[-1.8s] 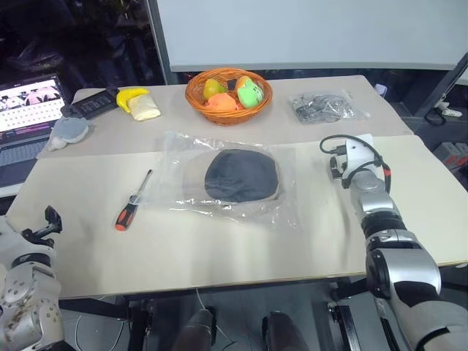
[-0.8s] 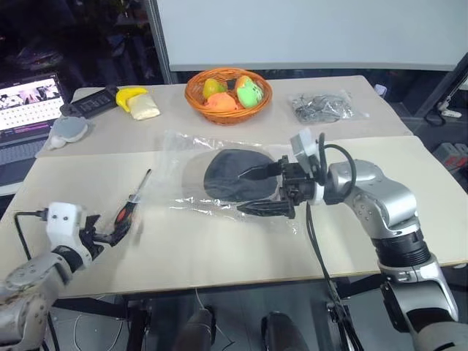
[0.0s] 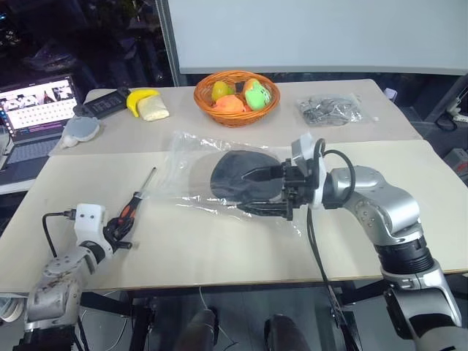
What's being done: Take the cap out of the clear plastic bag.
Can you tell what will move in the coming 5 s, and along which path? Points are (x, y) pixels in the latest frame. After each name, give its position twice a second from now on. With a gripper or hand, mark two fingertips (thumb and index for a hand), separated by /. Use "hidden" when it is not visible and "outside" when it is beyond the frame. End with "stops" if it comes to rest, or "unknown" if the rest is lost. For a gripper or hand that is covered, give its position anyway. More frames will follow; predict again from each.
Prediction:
screwdriver with black and orange handle: (134, 203) (80, 192) (69, 159) (74, 169) (67, 174) (73, 174) (75, 173) (75, 173) (75, 173) (66, 177) (61, 179)
clear plastic bag: (227, 181) (222, 180) (224, 179) (217, 180) (211, 180) (213, 180) (216, 176) (219, 172) (224, 169) (209, 189) (198, 201)
beige cap with dark lining: (238, 178) (233, 176) (235, 175) (227, 176) (222, 176) (224, 177) (229, 173) (234, 167) (242, 161) (230, 168) (214, 177)
left gripper: (123, 218)/(133, 219) (75, 208)/(84, 207) (61, 174)/(69, 174) (58, 181)/(78, 183) (130, 172)/(152, 181) (128, 196)/(151, 211) (131, 210)/(152, 231) (139, 218)/(160, 245) (146, 222)/(166, 251) (151, 221)/(171, 248) (154, 227)/(173, 253)
right gripper: (241, 177)/(237, 206) (242, 177)/(236, 205) (238, 183)/(229, 210) (239, 182)/(230, 209) (242, 180)/(232, 206) (214, 200)/(203, 223) (216, 198)/(208, 214) (227, 188)/(223, 196) (241, 181)/(238, 184) (239, 186)/(238, 190) (229, 192)/(229, 196)

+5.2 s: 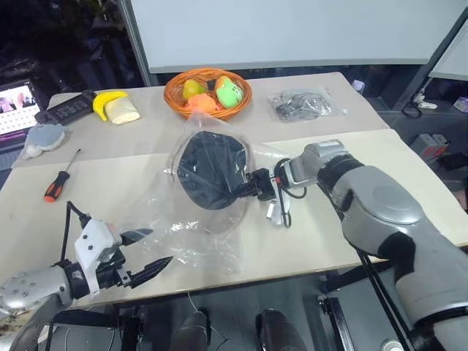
screwdriver with black and orange handle: (61, 178) (59, 180) (59, 180) (55, 183) (60, 179) (66, 176) (72, 173) (65, 175) (64, 175) (62, 175) (58, 175)
clear plastic bag: (199, 200) (190, 207) (186, 201) (184, 199) (187, 198) (191, 198) (195, 196) (197, 189) stops
beige cap with dark lining: (211, 179) (200, 187) (196, 184) (192, 184) (197, 183) (201, 182) (205, 181) (205, 175) (203, 170) (203, 168) (200, 167)
left gripper: (154, 230)/(173, 257) (152, 235)/(173, 261) (153, 233)/(174, 258) (154, 229)/(177, 253) (155, 229)/(178, 251) (155, 228)/(179, 249) (160, 220)/(183, 239) (168, 215)/(189, 233) (152, 196)/(175, 224) (145, 192)/(163, 224) (151, 199)/(162, 221)
right gripper: (225, 193)/(226, 197) (220, 189)/(224, 195) (227, 161)/(240, 179) (253, 134)/(246, 166) (236, 159)/(227, 191) (220, 185)/(208, 217) (204, 200)/(189, 230) (227, 192)/(221, 208) (246, 182)/(236, 195) (259, 171)/(248, 192) (271, 164)/(258, 190)
human hand: outside outside (459, 196)/(447, 190) (446, 189)/(437, 181) outside outside outside outside (458, 192)/(450, 186) (459, 190)/(451, 183) (459, 183)/(451, 176)

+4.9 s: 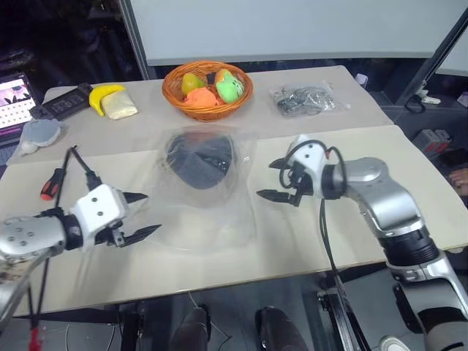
clear plastic bag: (198, 187) (203, 189) (215, 182) (226, 174) (234, 164) (235, 161) (234, 162) (230, 166) (224, 171) (238, 176) (242, 177)
beige cap with dark lining: (200, 167) (202, 166) (209, 162) (216, 158) (223, 153) (223, 152) (222, 153) (222, 153) (222, 154) (233, 164) (239, 169)
left gripper: (148, 196)/(162, 224) (169, 201)/(172, 205) (207, 180)/(210, 183) (235, 162)/(238, 165) (237, 150)/(240, 153) (232, 148)/(234, 151) (230, 150)/(231, 153) (232, 158)/(234, 161) (236, 166)/(238, 169) (233, 171)/(234, 173) (231, 171)/(233, 174)
right gripper: (268, 166)/(256, 192) (278, 160)/(265, 189) (272, 169)/(270, 210) (261, 177)/(253, 213) (251, 168)/(242, 199) (234, 164)/(228, 188) (235, 169)/(233, 179) (241, 171)/(240, 177) (246, 172)/(245, 176) (255, 186)/(255, 194) (261, 191)/(261, 200)
human hand: (458, 184)/(450, 176) (461, 183)/(454, 176) outside (462, 184)/(456, 181) (462, 183)/(456, 178) (462, 182)/(455, 176) (460, 180)/(452, 174) (460, 178)/(453, 173) (461, 177)/(454, 172) (464, 184)/(459, 180) (464, 184)/(458, 180)

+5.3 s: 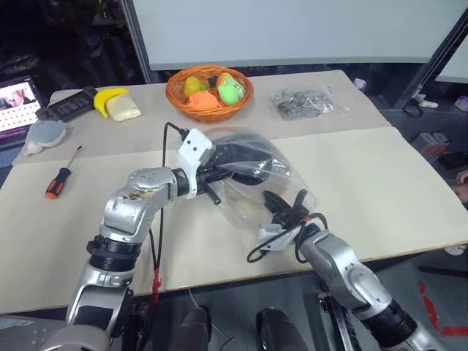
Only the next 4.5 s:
clear plastic bag: (243, 178) (248, 175) (244, 175) (227, 178) (210, 181) (200, 184) (201, 185) (200, 185) (196, 186) (205, 186)
beige cap with dark lining: (241, 172) (247, 175) (256, 169) (254, 168) (253, 166) (253, 167) (255, 169) (253, 167) (251, 166) (257, 166)
left gripper: (231, 170)/(233, 173) (228, 165)/(230, 167) (226, 164)/(227, 166) (225, 181)/(227, 183) (224, 197)/(227, 200) (218, 207)/(222, 211) (220, 198)/(227, 215) (241, 183)/(256, 216) (167, 194)/(180, 213) (0, 247)/(1, 236)
right gripper: (263, 192)/(264, 202) (272, 188)/(271, 194) (282, 172)/(280, 176) (286, 172)/(286, 177) (291, 173)/(291, 177) (293, 180)/(294, 184) (293, 185)/(296, 192) (316, 172)/(324, 188) (351, 161)/(354, 179) (346, 149)/(334, 156)

